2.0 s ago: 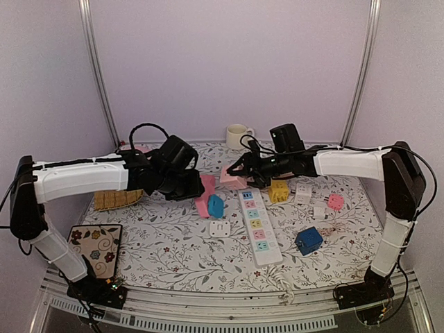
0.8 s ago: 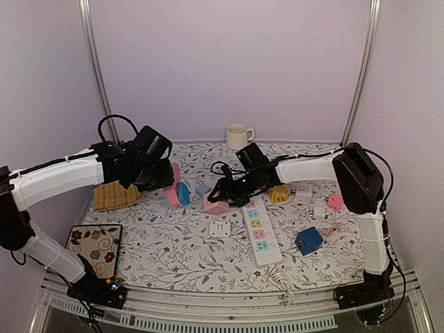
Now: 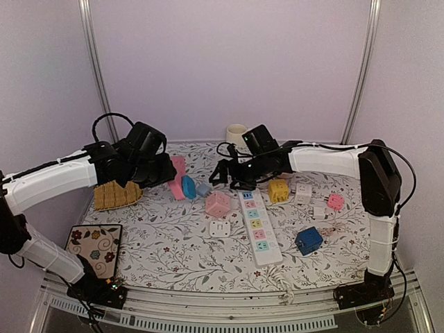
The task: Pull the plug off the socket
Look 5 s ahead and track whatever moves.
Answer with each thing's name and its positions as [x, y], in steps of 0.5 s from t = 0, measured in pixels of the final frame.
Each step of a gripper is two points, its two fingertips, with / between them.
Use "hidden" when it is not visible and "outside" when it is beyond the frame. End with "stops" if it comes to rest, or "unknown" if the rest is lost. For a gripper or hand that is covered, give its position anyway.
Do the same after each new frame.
pink triangular socket: [176, 177] [195, 152] [198, 136] [195, 133] [195, 133] [196, 131] [196, 145] [191, 163] [182, 186] [176, 201] [172, 205]
bright blue flat plug: [189, 187] [211, 166] [215, 150] [212, 146] [213, 145] [215, 142] [217, 135] [219, 137] [219, 156] [210, 189] [199, 225]
robot's left gripper: [167, 175]/[175, 172] [184, 154]/[190, 151] [187, 138]/[192, 134] [182, 138]/[188, 134] [184, 137]/[190, 134] [183, 136]/[189, 132] [186, 133]/[191, 128] [182, 162]/[188, 157] [172, 186]/[179, 182] [168, 203]/[176, 201] [165, 203]/[172, 200]
robot's right gripper: [211, 181]/[231, 187] [207, 156]/[224, 164] [206, 146]/[214, 153] [209, 147]/[212, 151] [211, 146]/[213, 149] [213, 143]/[213, 146] [217, 136]/[216, 139] [220, 133]/[219, 135] [218, 156]/[219, 158] [204, 199]/[207, 199] [198, 231]/[201, 229]

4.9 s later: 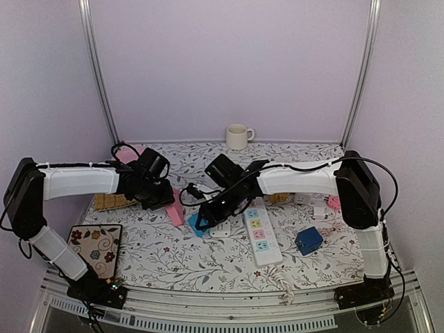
pink triangular socket: [173, 205] [170, 206] [167, 206] [165, 206] [162, 206] stops
bright blue flat plug: [198, 224] [200, 230] [203, 236] stops
white flat plug: [220, 229] hidden hidden hidden hidden [234, 223] stops
robot's left gripper: [165, 203]/[172, 200] [158, 203]/[175, 196] [151, 200]/[171, 192] [147, 196]/[168, 187] [143, 196]/[165, 187] [142, 182]/[166, 170] [141, 171]/[166, 162] [124, 162]/[150, 158] [113, 170]/[139, 170] [100, 174]/[124, 172] [97, 173]/[121, 172]
robot's right gripper: [198, 228]/[201, 226] [200, 238]/[206, 234] [198, 239]/[208, 232] [197, 239]/[211, 229] [199, 234]/[219, 221] [211, 195]/[235, 184] [287, 156]/[311, 158] [338, 168]/[362, 174] [342, 175]/[365, 180] [339, 170]/[363, 172] [339, 170]/[362, 171]

